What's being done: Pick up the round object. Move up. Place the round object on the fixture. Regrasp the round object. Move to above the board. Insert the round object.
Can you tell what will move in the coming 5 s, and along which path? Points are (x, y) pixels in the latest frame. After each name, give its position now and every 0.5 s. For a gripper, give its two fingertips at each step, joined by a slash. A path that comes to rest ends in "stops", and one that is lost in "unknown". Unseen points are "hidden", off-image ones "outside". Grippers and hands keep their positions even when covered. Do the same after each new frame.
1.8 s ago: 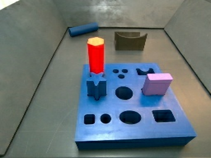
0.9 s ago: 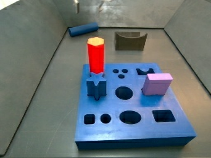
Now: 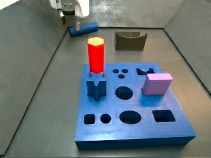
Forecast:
blue cylinder: (83, 29) (83, 29) (83, 29) (82, 28) (81, 27) (81, 22) (81, 16) (80, 10) (78, 2) hidden hidden
gripper: (78, 30)/(65, 25) (83, 34)/(72, 28) (79, 38)/(70, 32) (76, 36)/(72, 33) (75, 35)/(71, 33) (77, 34)/(72, 31) (76, 26)/(71, 24) (75, 19)/(71, 17) (74, 8)/(69, 7) outside outside

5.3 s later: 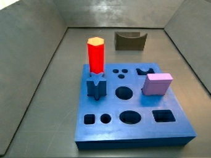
blue cylinder: hidden hidden hidden hidden (118, 3) (127, 7) (131, 11) (130, 22) (131, 30) stops
gripper: outside outside outside outside (126, 5)/(115, 5) (137, 6)/(126, 6) (140, 12)/(129, 12) (138, 29)/(128, 29) (138, 32)/(128, 32) (144, 30)/(122, 29) (149, 12)/(125, 11)

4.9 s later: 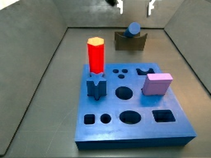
gripper: (148, 17)/(124, 17) outside outside outside outside outside outside outside outside (147, 10)/(124, 10) (144, 26)/(123, 26)

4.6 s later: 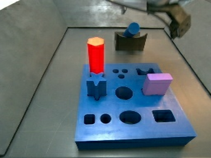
blue cylinder: (131, 31) (131, 31) (132, 30) (146, 11) (149, 2) hidden hidden hidden hidden (105, 3) (109, 8)
gripper: (147, 14)/(124, 13) (144, 29)/(123, 29) (140, 30)/(131, 30) (152, 11)/(142, 11) outside outside outside outside outside outside outside

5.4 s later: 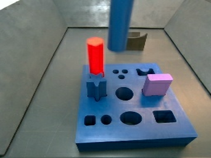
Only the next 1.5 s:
blue cylinder: (121, 18) (133, 34) (135, 54) (133, 62)
gripper: outside (148, 19)/(127, 18) (149, 48)/(129, 47) (144, 60)/(124, 58)

